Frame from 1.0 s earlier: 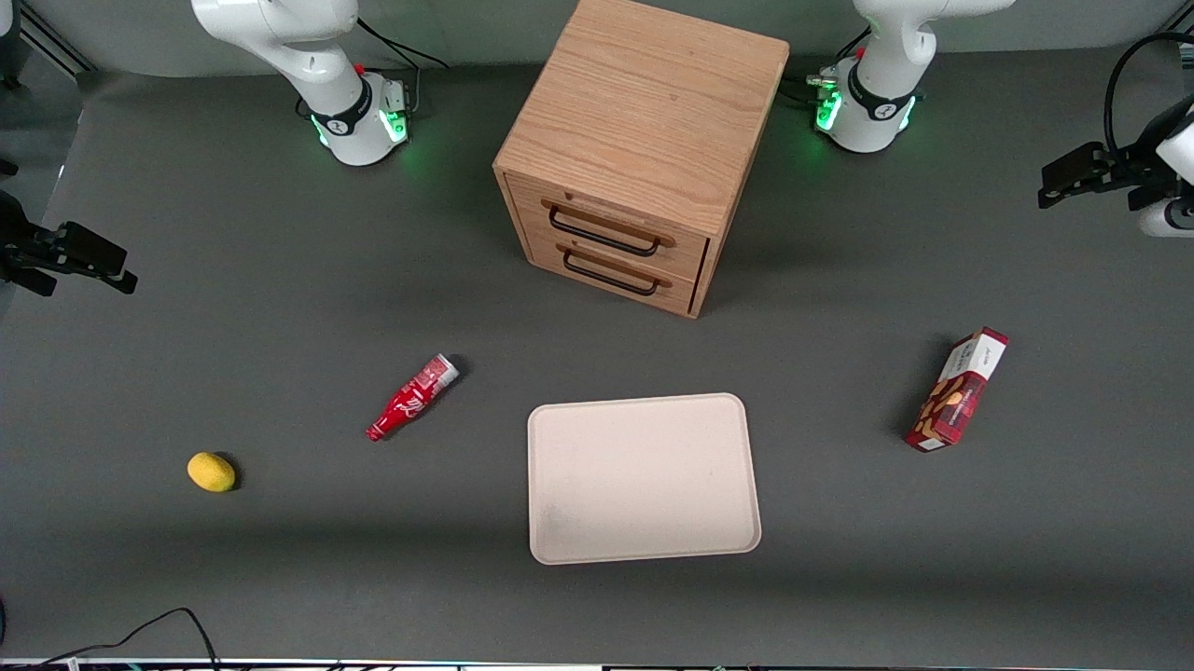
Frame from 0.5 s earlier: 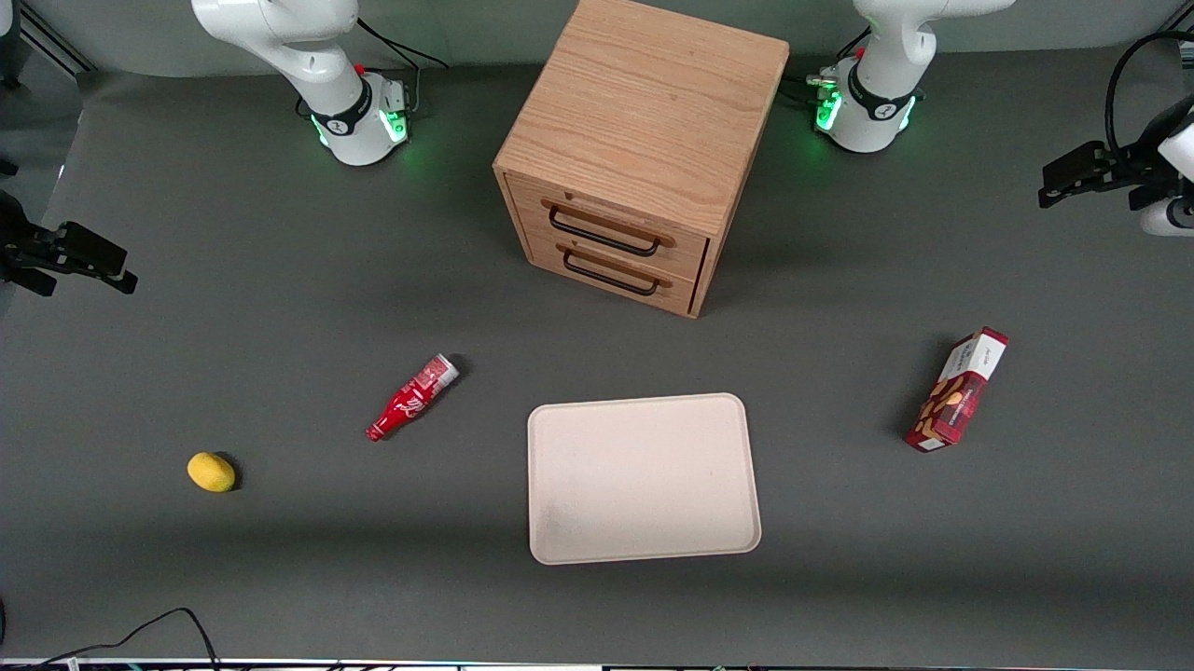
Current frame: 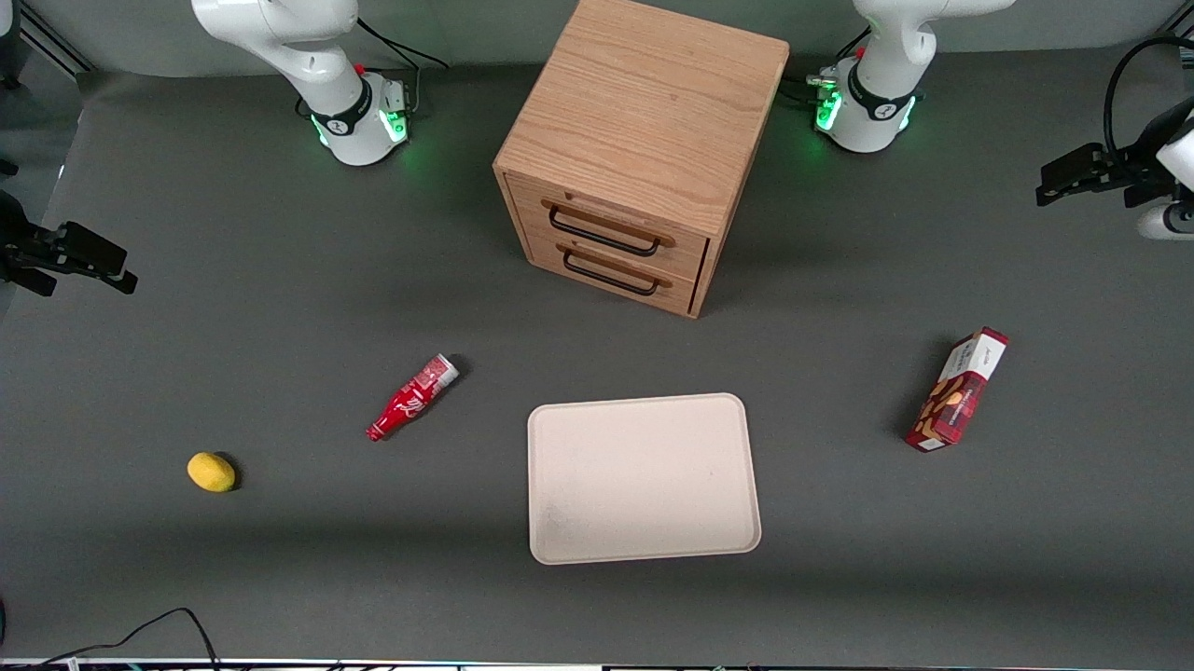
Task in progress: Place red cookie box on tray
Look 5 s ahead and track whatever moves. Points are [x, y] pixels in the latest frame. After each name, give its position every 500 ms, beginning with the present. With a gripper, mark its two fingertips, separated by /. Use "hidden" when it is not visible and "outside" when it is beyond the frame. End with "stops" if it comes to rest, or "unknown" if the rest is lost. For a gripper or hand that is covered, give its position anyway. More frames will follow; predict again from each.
red cookie box: [959, 390] [959, 390] [959, 390] [959, 390] [962, 390] [968, 391] [974, 391] [1022, 360] [999, 306] [892, 321] [818, 391]
gripper: [1040, 200]/[1122, 201] [1083, 216]/[1164, 234] [1023, 309]/[1083, 339] [970, 356]/[1021, 385] [941, 374]/[988, 400] [949, 384]/[961, 391] [958, 389]/[968, 395] [1015, 360]/[1027, 366] [1003, 287]/[1018, 290] [843, 321]/[858, 321] [754, 411]/[766, 410]

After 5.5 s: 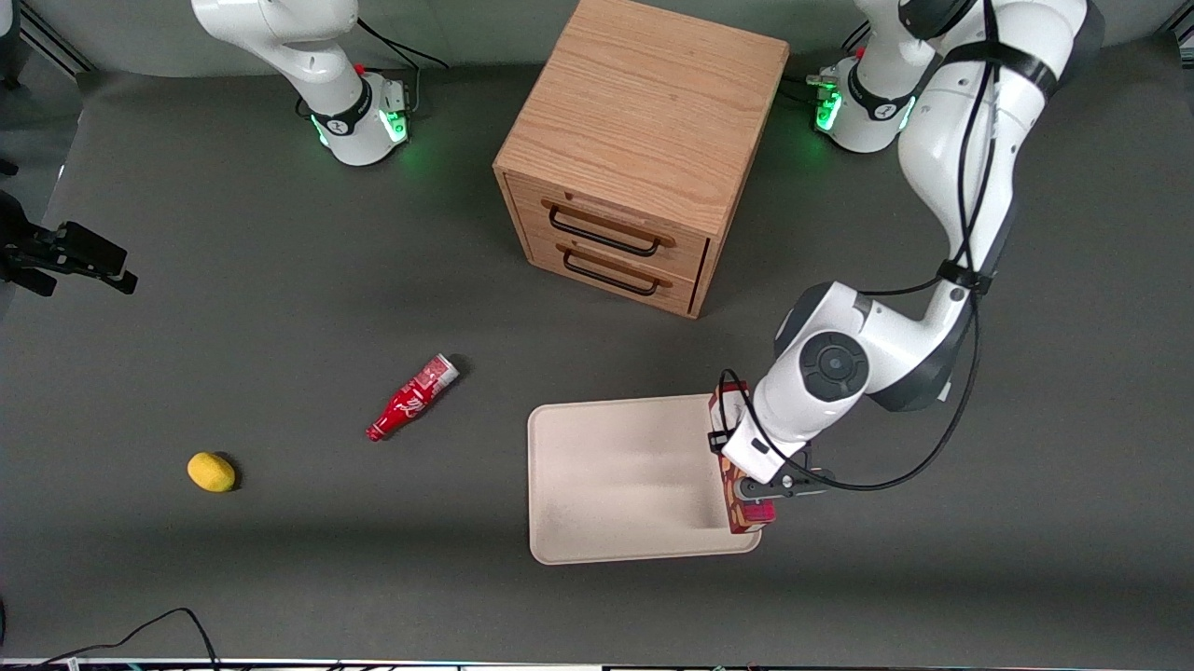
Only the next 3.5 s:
gripper: [732, 453]/[744, 452] [725, 463]/[737, 462] [721, 465]/[748, 462] [726, 459]/[779, 450] [785, 406]/[848, 388] [965, 262]/[1046, 253] [1032, 186]/[1115, 186] [1016, 174]/[1094, 175]

